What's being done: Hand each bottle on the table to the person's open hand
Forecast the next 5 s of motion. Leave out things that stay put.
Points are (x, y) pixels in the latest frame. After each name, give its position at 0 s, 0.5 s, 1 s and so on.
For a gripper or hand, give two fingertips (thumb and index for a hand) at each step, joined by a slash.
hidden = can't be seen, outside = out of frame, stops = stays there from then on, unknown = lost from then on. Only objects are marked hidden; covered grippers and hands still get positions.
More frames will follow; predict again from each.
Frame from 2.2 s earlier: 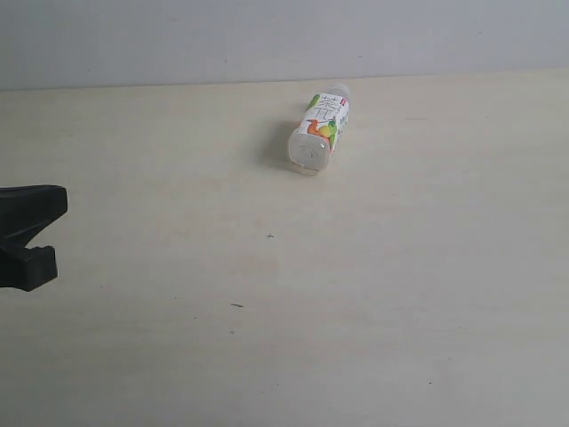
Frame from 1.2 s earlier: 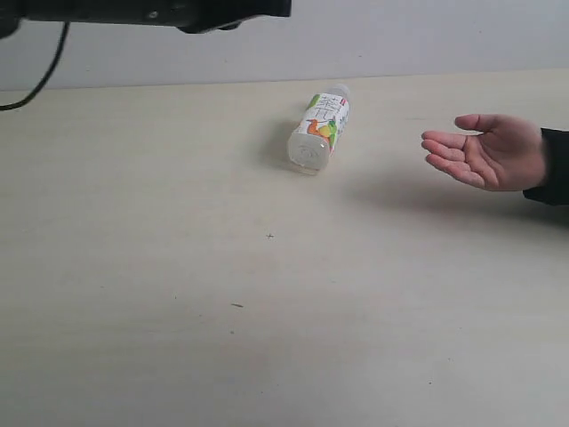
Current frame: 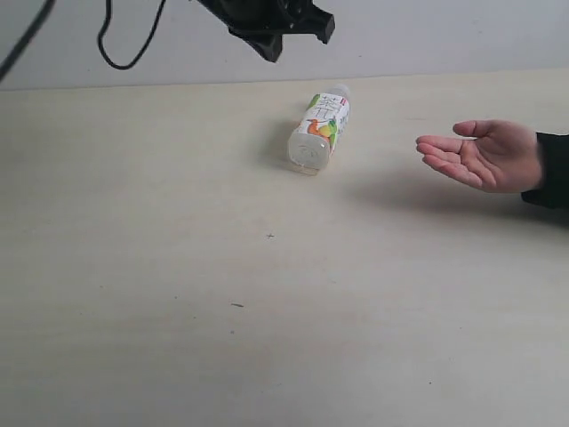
clear bottle with fruit label: (320, 128) (320, 128) (320, 128) (320, 128) (321, 128) (327, 126) (346, 122) (335, 80) (413, 80) (438, 83) (465, 99)
robot's left gripper: (292, 60)/(292, 61) (299, 99)/(369, 119) (311, 119)/(378, 136) (301, 129)/(368, 145) (303, 141)/(369, 155) (314, 155)/(354, 163) (330, 144)/(372, 161) (324, 105)/(371, 122) (401, 105)/(458, 124) (420, 112)/(479, 131) (450, 127)/(516, 141)

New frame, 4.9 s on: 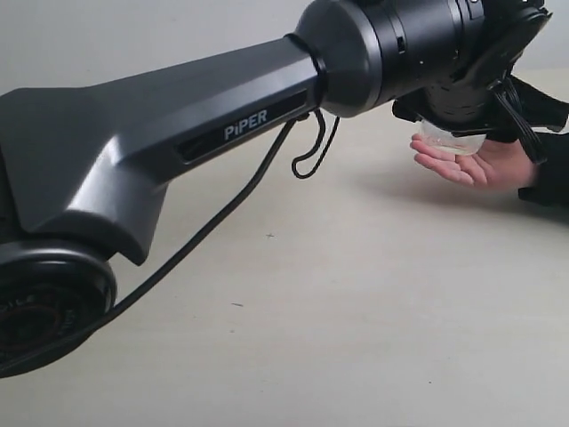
clear bottle with fruit label: (461, 93) (479, 119) (478, 147) (481, 137) (484, 127) (487, 117) hidden hidden hidden hidden hidden
person's hand: (453, 126)/(413, 137) (456, 124)/(418, 136) (476, 118)/(431, 142) (479, 114)/(437, 139) (482, 111)/(442, 136) (485, 107)/(447, 133) outside outside outside outside outside
robot's left gripper: (445, 122)/(511, 137) (470, 153)/(536, 158) (465, 188)/(527, 191) (462, 189)/(523, 191) (459, 185)/(525, 186) (446, 176)/(532, 175) (448, 110)/(537, 120) (469, 120)/(469, 121) (521, 172)/(522, 173) (468, 205)/(469, 206) (347, 220)/(347, 221)

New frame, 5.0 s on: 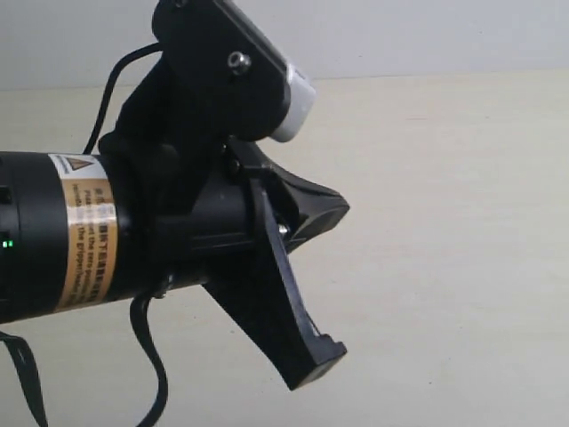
robot's left gripper: (347, 220)/(347, 221) (178, 111)/(178, 111) outside outside outside outside stops

